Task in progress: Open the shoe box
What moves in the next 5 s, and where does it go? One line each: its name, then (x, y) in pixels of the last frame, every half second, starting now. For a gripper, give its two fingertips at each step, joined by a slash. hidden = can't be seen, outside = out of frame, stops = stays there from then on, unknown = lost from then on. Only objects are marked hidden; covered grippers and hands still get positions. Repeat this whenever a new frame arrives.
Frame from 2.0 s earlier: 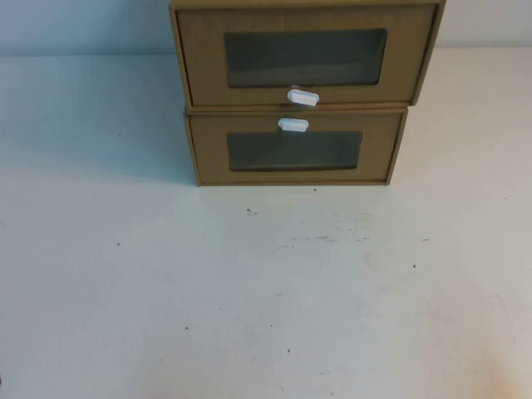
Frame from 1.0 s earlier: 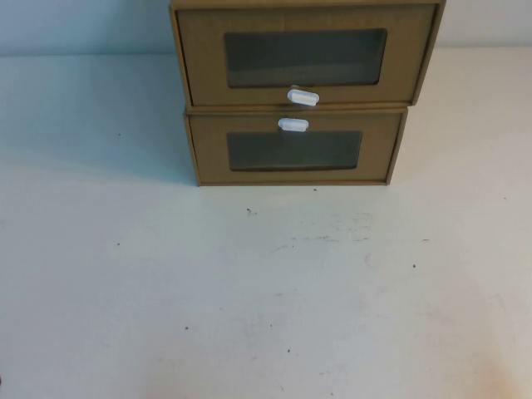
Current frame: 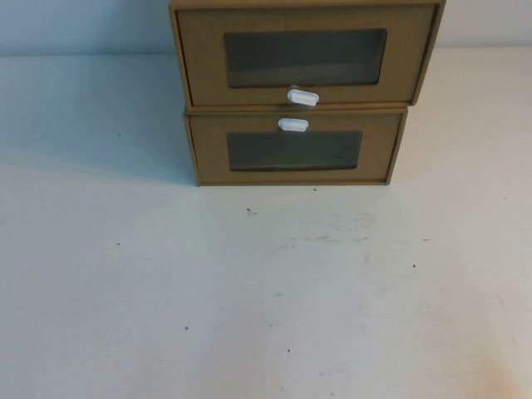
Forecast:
left gripper: outside (18, 278)/(28, 295) (91, 91)/(92, 111) outside outside outside outside outside outside outside outside
right gripper: outside outside outside outside outside outside outside outside outside (443, 248)/(451, 227) (333, 156)/(353, 136)

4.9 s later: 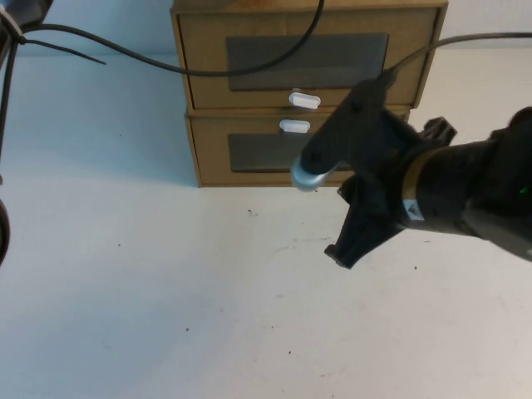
brown cardboard shoe box: (308, 54) (309, 59) (312, 63) (313, 64) (312, 60) (313, 63) (314, 64) (314, 65) (315, 65) (316, 66) (320, 71)
brown cardboard shoe box: (297, 149) (299, 157) (301, 163) (302, 165) (301, 160) (303, 165) (303, 166) (303, 166) stops
left gripper: outside (273, 0)/(271, 3) (275, 0)/(274, 5) (277, 0)/(276, 6) (273, 0)/(271, 2) (278, 0)/(277, 6) (278, 0)/(277, 6) (278, 0)/(277, 7) (279, 0)/(277, 7) (280, 0)/(279, 7) (284, 0)/(282, 8)
right gripper: (339, 160)/(359, 138) (308, 142)/(328, 128) (304, 116)/(326, 106) (303, 96)/(326, 88) (304, 115)/(327, 105) (298, 119)/(317, 112) (300, 114)/(320, 107) (302, 111)/(321, 106) (304, 113)/(322, 109) (305, 117)/(322, 112) (311, 127)/(327, 124)

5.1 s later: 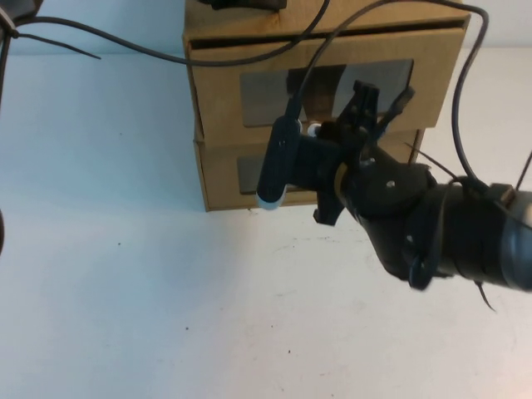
brown cardboard shoe box: (322, 73) (331, 97) (338, 119) (346, 139) (342, 147) stops
left gripper: (285, 0)/(283, 8) (285, 0)/(283, 8) (285, 0)/(283, 8) (285, 0)/(283, 8) (285, 0)/(283, 8) outside outside outside outside outside (78, 359)/(88, 368)
right gripper: (313, 131)/(330, 128) (322, 178)/(340, 175) (329, 219)/(347, 215) (343, 251)/(363, 248) (345, 270)/(376, 258) outside outside outside outside outside outside

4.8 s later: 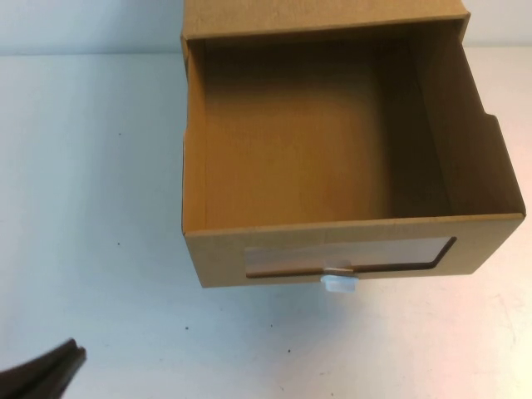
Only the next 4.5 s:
left gripper: (72, 341)/(84, 353) (88, 385)/(93, 391) (91, 395)/(95, 397) (91, 395)/(95, 397) (91, 395)/(95, 397) (25, 368)/(36, 372) outside outside outside outside

